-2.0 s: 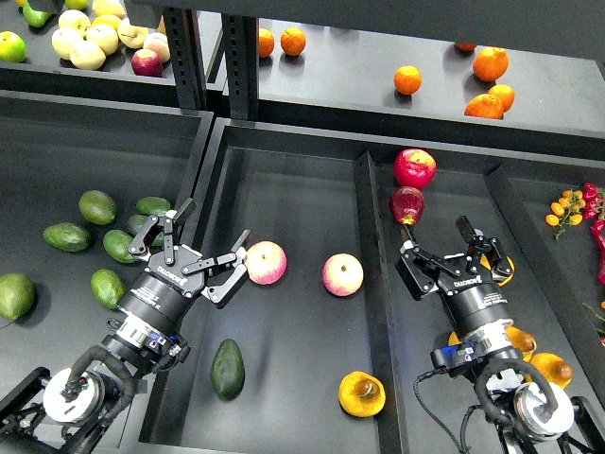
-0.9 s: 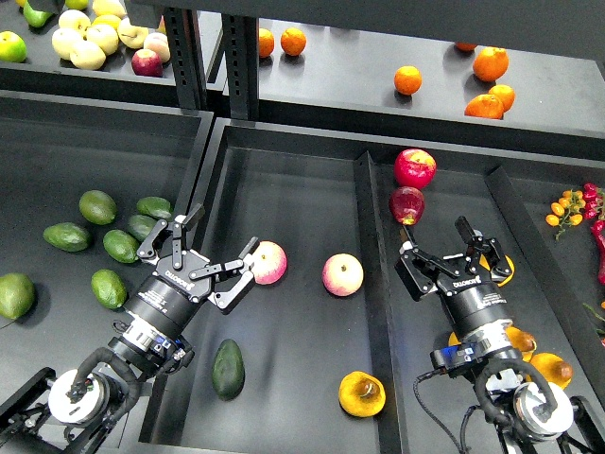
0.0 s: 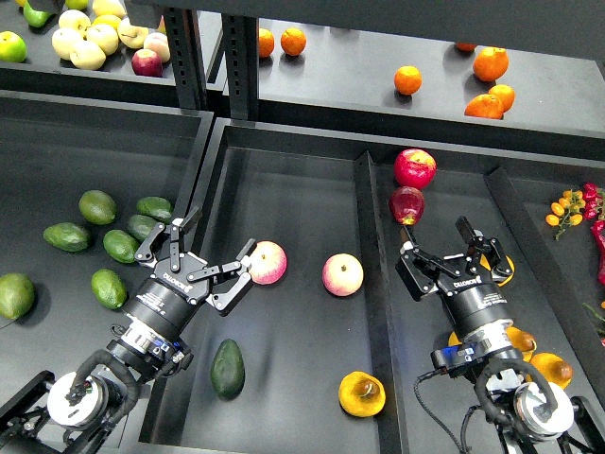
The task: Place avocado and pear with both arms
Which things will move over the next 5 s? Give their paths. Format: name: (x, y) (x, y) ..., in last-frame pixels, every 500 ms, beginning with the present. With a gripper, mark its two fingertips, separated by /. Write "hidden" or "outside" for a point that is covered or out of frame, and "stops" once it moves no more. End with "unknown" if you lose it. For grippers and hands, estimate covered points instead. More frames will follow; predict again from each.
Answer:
dark green avocado: (227, 369) (227, 369) (227, 369) (227, 369) (227, 369) (227, 369) (227, 369) (227, 369) (227, 369) (227, 369) (241, 365)
robot's left gripper: (209, 220)/(257, 250) (213, 218)/(261, 250) (229, 222)/(275, 262) (273, 244)/(283, 304) (275, 287)/(239, 325) (269, 338)/(217, 341) (262, 360)/(212, 352) (255, 343)/(206, 337) (252, 362)/(203, 358) (243, 373)/(206, 370) (243, 370)/(232, 370)
robot's right gripper: (453, 229)/(404, 236) (454, 229)/(404, 235) (456, 229)/(406, 235) (455, 227)/(406, 233) (488, 202)/(438, 203) (490, 190)/(440, 191) stops

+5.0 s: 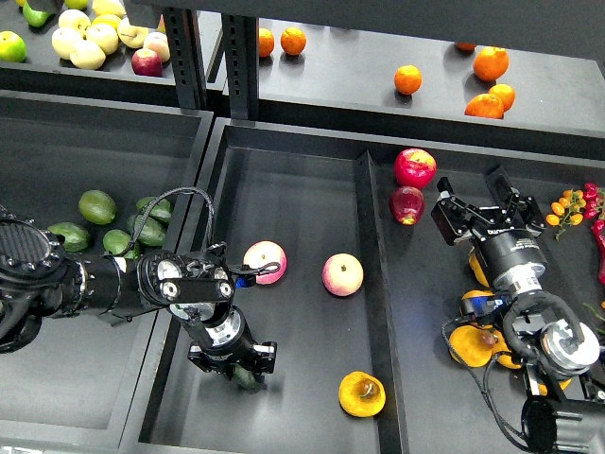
dark green avocado: (240, 369) (253, 294) (152, 254) (107, 251) (116, 266) (125, 281) (132, 279) stops
robot's left gripper: (243, 370)/(231, 370) (266, 321)/(254, 322) (177, 209)/(164, 215) (108, 253)/(94, 262) (137, 272)/(116, 286) (137, 275)/(108, 292) (147, 266)/(105, 292) (176, 184)/(152, 225) (267, 111)/(284, 171) (222, 107)/(264, 156) (206, 168)/(248, 212)
robot's right gripper: (490, 189)/(441, 189) (491, 187)/(441, 188) (492, 182)/(442, 182) (491, 182)/(442, 182) (496, 182)/(446, 181) (497, 182)/(447, 181) (496, 183)/(446, 182) (497, 183)/(447, 182) (502, 177)/(451, 176) (501, 197)/(451, 202) (478, 216)/(431, 239)

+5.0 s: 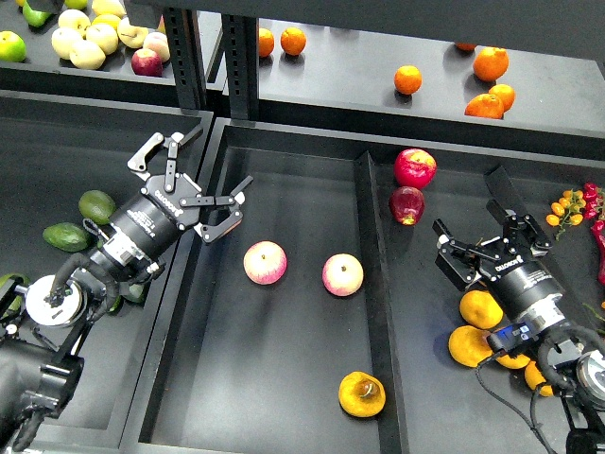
yellow pear: (362, 394) (362, 394) (362, 394) (362, 394) (362, 394) (362, 394) (362, 394) (360, 392) (357, 389) (355, 357) (439, 360)
robot's left gripper: (206, 158)/(249, 203) (216, 218)/(255, 263) (216, 235)/(254, 280) (216, 238)/(255, 282) (218, 235)/(257, 281) (219, 235)/(258, 281) stops
robot's right gripper: (481, 215)/(433, 235) (455, 249)/(422, 298) (448, 285)/(439, 341) (433, 329)/(436, 385) (399, 357)/(405, 410) (390, 363)/(394, 412) (379, 369)/(381, 409) (369, 372)/(370, 405) (367, 383)/(367, 392) (376, 328)/(375, 337) (452, 321)/(449, 331)

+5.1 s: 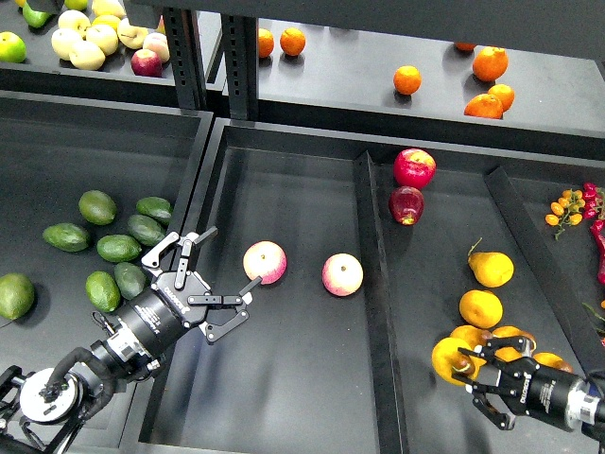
yellow pear: (456, 360) (478, 387) (485, 394) (490, 398) (496, 394) (493, 394) (493, 394) (493, 394) (493, 394) hidden hidden
robot's left gripper: (221, 240)/(259, 286) (224, 244)/(262, 291) (223, 247)/(261, 294) (223, 249)/(261, 296) (222, 250)/(261, 296) (222, 250)/(261, 296) (227, 251)/(265, 298) (228, 252)/(266, 299) (215, 256)/(254, 298) (211, 215)/(254, 253) (219, 178)/(266, 219)
robot's right gripper: (461, 341)/(459, 350) (491, 381)/(487, 393) (498, 385)/(493, 401) (506, 383)/(496, 415) (532, 374)/(519, 425) (531, 292)/(505, 339) (472, 224)/(429, 259) (415, 255)/(373, 284) (426, 286)/(383, 310) (463, 267)/(413, 277) (459, 243)/(408, 254)

